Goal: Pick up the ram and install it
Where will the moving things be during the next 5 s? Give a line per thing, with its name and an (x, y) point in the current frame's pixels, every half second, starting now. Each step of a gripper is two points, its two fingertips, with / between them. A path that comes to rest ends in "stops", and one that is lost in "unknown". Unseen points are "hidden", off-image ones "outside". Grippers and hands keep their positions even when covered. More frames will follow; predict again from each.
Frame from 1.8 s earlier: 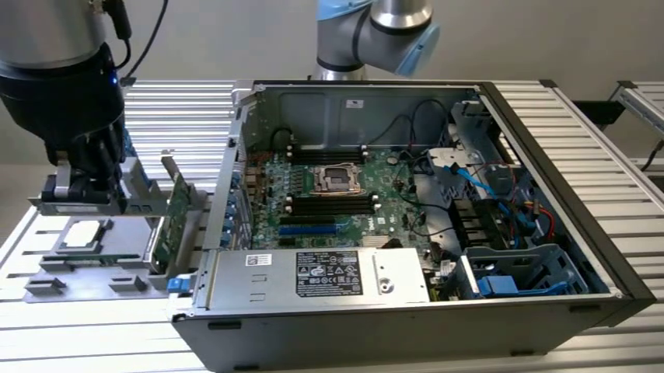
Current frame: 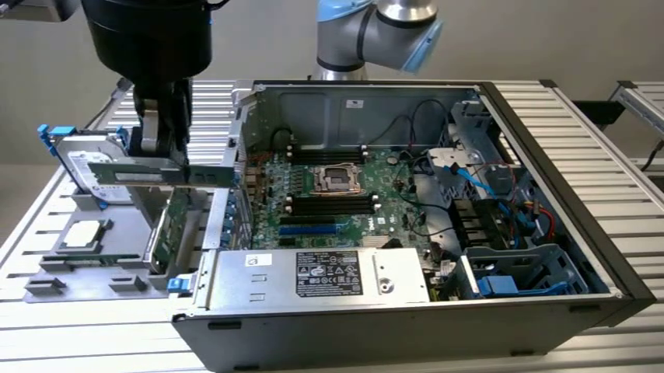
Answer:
green RAM stick: (162, 175) (186, 172) (210, 170) (233, 167) (258, 161) (275, 154) (288, 147) (299, 141) (310, 137) (320, 134) (324, 132)
gripper: (179, 177)/(178, 180) (201, 175)/(201, 177) (225, 172)/(225, 175) (249, 168)/(249, 171) (271, 163)/(271, 166) (287, 157)/(287, 159) (299, 150)/(299, 153) (308, 144)/(309, 146) (319, 138)/(319, 140) (331, 135)/(331, 137) (338, 133)/(339, 135)

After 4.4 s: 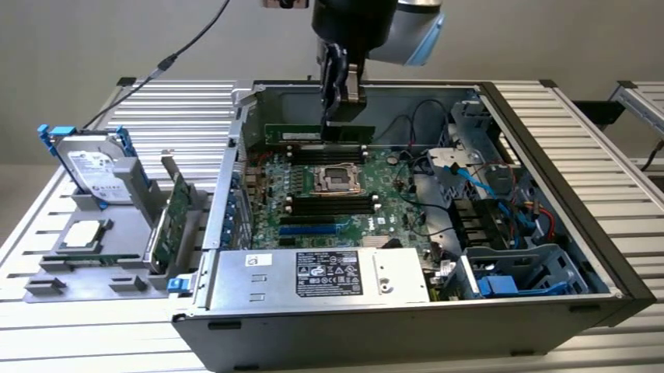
green RAM stick: (320, 135) (324, 132) (328, 130) (331, 127) (336, 124) (342, 124) (345, 124) stops
gripper: (329, 135)/(329, 137) (337, 134)/(338, 135) (339, 132)/(340, 134) (340, 128)/(341, 130) (343, 124)/(343, 126) (351, 123)/(351, 124) (352, 124)/(353, 126) (352, 124)/(353, 126) (352, 124)/(353, 126) (352, 125)/(353, 126) (352, 131)/(352, 132)

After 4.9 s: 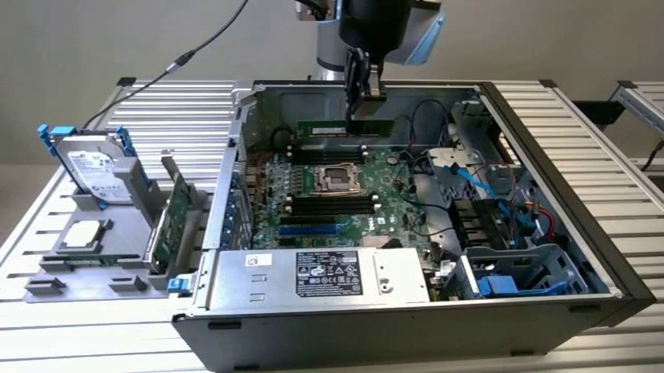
green RAM stick: (345, 128) (344, 135) (341, 142) (337, 148) (337, 153) (337, 158) (336, 162) (336, 167) (336, 171) (335, 174) (335, 177)
gripper: (352, 129)/(352, 131) (351, 137)/(352, 139) (348, 144)/(349, 145) (344, 149)/(345, 151) (344, 154)/(344, 156) (344, 159)/(344, 161) (343, 163)/(344, 165) (343, 168)/(343, 169) (342, 172)/(343, 174) (342, 175)/(342, 177) (341, 178)/(342, 179)

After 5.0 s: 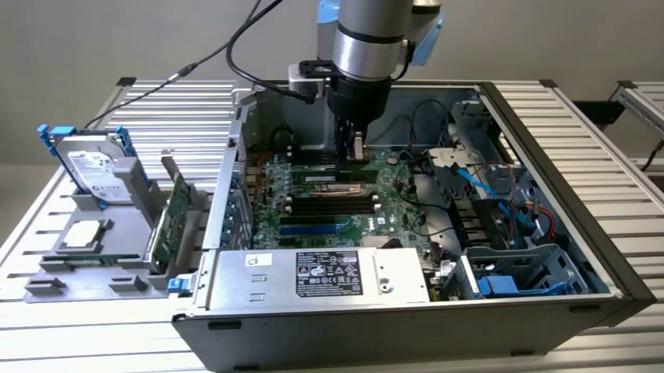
green RAM stick: (335, 177) (335, 180) (335, 182) (335, 185) (335, 188) (335, 191) (333, 194) (332, 197) stops
gripper: (341, 178)/(342, 179) (341, 180)/(341, 182) (341, 184)/(342, 185) (341, 186)/(342, 188) (341, 189)/(342, 190) (341, 192)/(341, 194) (341, 196)/(341, 198) stops

